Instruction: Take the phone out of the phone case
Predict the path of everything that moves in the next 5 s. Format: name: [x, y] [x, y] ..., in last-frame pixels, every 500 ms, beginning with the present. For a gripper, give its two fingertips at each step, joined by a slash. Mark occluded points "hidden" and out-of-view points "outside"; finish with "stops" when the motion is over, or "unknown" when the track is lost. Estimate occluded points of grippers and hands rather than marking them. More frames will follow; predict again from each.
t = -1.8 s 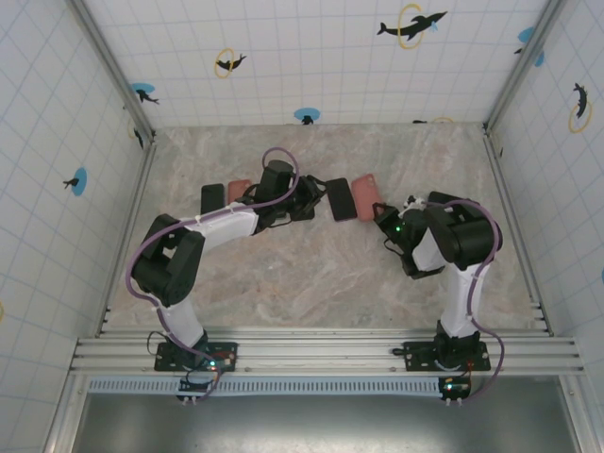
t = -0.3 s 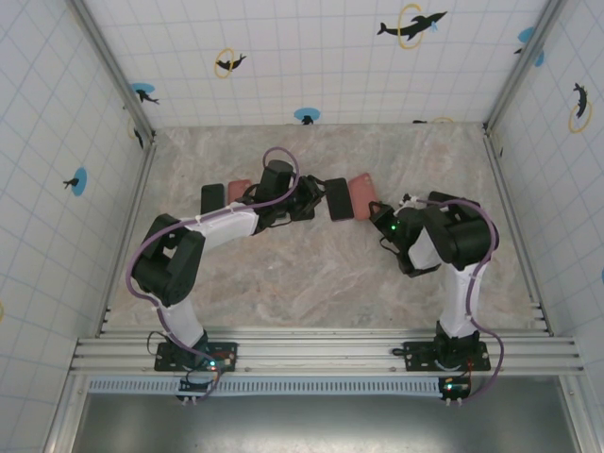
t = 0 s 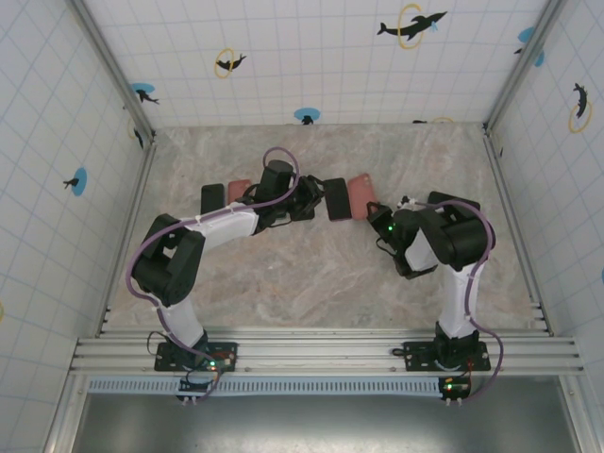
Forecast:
phone in black case: [453, 207] [453, 207] [453, 207] [453, 207] [453, 207] [453, 207] [453, 207] [453, 207] [453, 207] [453, 214] [454, 223]
robot's left gripper: [321, 199]/[331, 187] [321, 199]/[331, 188] [321, 199]/[331, 188] [322, 194]/[333, 183] [322, 194]/[333, 183] [323, 189]/[338, 178] [321, 187]/[340, 177] [316, 194]/[336, 185] stops
robot's right gripper: [369, 203]/[369, 204] [367, 201]/[369, 204] [363, 194]/[371, 201] [361, 196]/[380, 203] [362, 197]/[381, 202] [403, 186]/[429, 188] [431, 184]/[458, 182] [427, 190]/[452, 189] [425, 193]/[451, 193] [425, 201]/[451, 197] [429, 213]/[456, 210]

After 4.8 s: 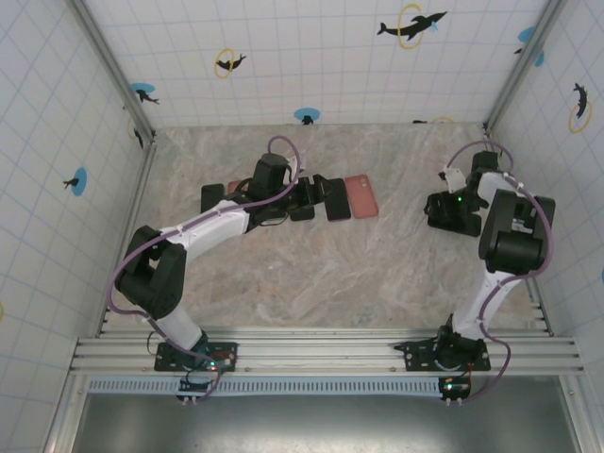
phone in black case: [454, 221] [454, 226] [454, 226] [454, 226] [453, 228] [451, 229] [447, 234] [441, 242] [440, 246] [437, 246] [418, 237]
robot's left gripper: [317, 197]/[336, 189] [318, 198]/[337, 191] [319, 200]/[338, 193] [318, 200]/[338, 193] [319, 203]/[339, 196] [322, 201]/[341, 195] [321, 201]/[341, 195] [321, 201]/[341, 195] [322, 201]/[341, 195] [325, 201]/[343, 194] [346, 206]/[362, 199]
robot's right gripper: [425, 210]/[451, 206] [430, 218]/[457, 212] [435, 226]/[458, 208] [441, 233]/[458, 211] [442, 235]/[457, 213] [442, 236]/[458, 216] [430, 241]/[448, 225] [427, 253]/[448, 238] [431, 254]/[448, 241] [429, 254]/[447, 241] [409, 242]/[427, 233]

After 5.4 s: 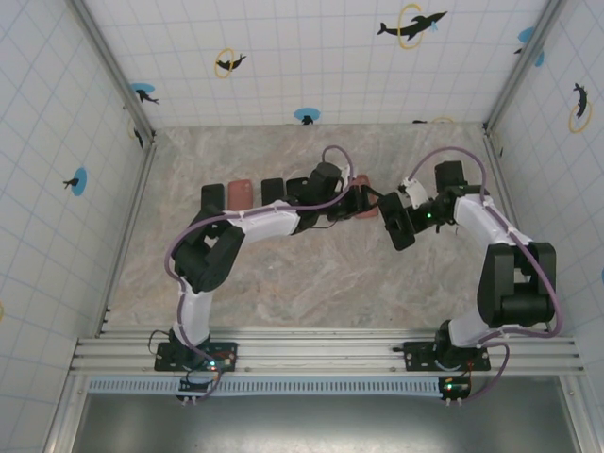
phone in black case: [396, 221] [384, 215] [379, 211] [370, 193] [369, 175] [370, 170] [371, 168] [371, 166] [368, 165] [364, 165] [351, 172]
robot's left gripper: [370, 205]/[384, 200] [381, 203]/[384, 202] [378, 204]/[380, 204] [362, 179]/[363, 178] [363, 164]/[364, 162] [363, 158]/[364, 156] [363, 157]/[364, 155] [363, 155]/[363, 153] [361, 154]/[361, 153] [357, 151]/[358, 150] [346, 162]/[347, 162]
robot's right gripper: [386, 227]/[404, 219] [374, 220]/[390, 213] [369, 222]/[391, 213] [373, 212]/[396, 206] [382, 194]/[398, 201] [378, 192]/[381, 197] [376, 191]/[377, 194] [376, 190]/[376, 191] [372, 193]/[373, 193] [366, 196]/[367, 195] [367, 206]/[374, 197]

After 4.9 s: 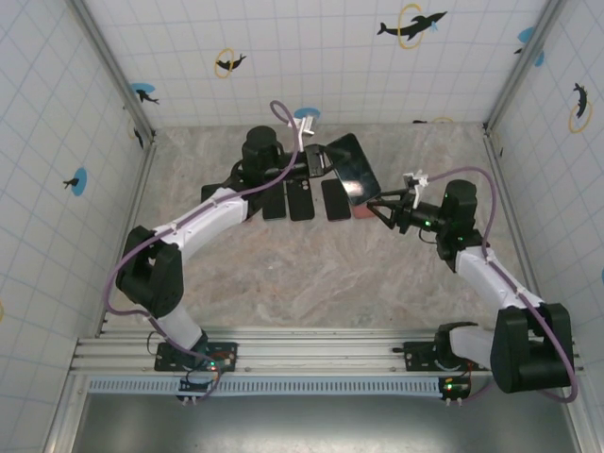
phone in black case: [353, 170] [346, 180] [338, 190] [334, 193] [333, 195] [333, 197] [332, 198] [331, 196] [334, 197] [337, 192] [338, 180]
robot's left gripper: [349, 156]/[350, 156] [338, 171]/[339, 173] [336, 180]/[336, 182] [336, 183]/[336, 184] [336, 184]/[336, 186] [335, 188]/[335, 190] [335, 193]/[335, 195] [335, 187]/[335, 189] [338, 190]/[338, 192] [340, 172]/[341, 173] [336, 165]/[337, 165]
robot's right gripper: [368, 204]/[374, 196] [360, 217]/[363, 208] [348, 224]/[349, 217] [347, 223]/[347, 217] [345, 222]/[345, 217] [344, 227]/[344, 223] [343, 232]/[343, 229] [342, 223]/[342, 220] [344, 199]/[344, 198] [360, 201]/[365, 194] [370, 195]/[374, 194]

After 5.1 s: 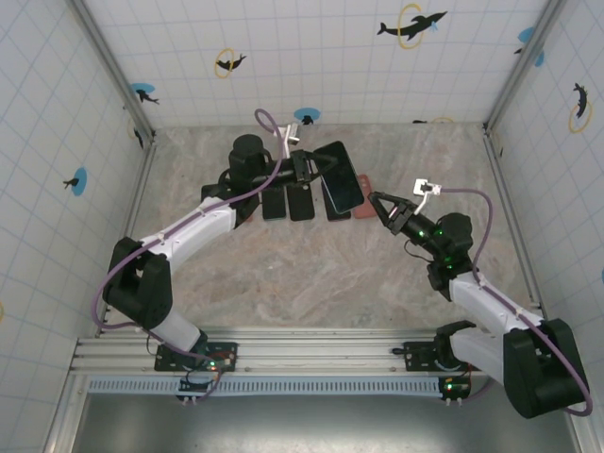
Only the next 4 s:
phone in black case: [339, 177] [340, 174] [343, 176] [346, 175] [348, 178] [352, 176] [357, 172] [362, 169] [364, 168]
robot's left gripper: [336, 163]/[337, 162] [337, 159]/[337, 159] [338, 162]/[339, 161] [342, 162]/[342, 160] [339, 172]/[342, 163] [335, 184]/[340, 171] [354, 200]/[357, 186] [361, 198]/[362, 185] [362, 195]/[362, 183]
robot's right gripper: [370, 194]/[373, 194] [368, 194]/[370, 195] [361, 194]/[362, 196] [359, 186]/[359, 189] [359, 186]/[359, 187] [370, 181]/[370, 181] [378, 175]/[378, 176] [374, 177]/[374, 178] [373, 178]/[373, 179]

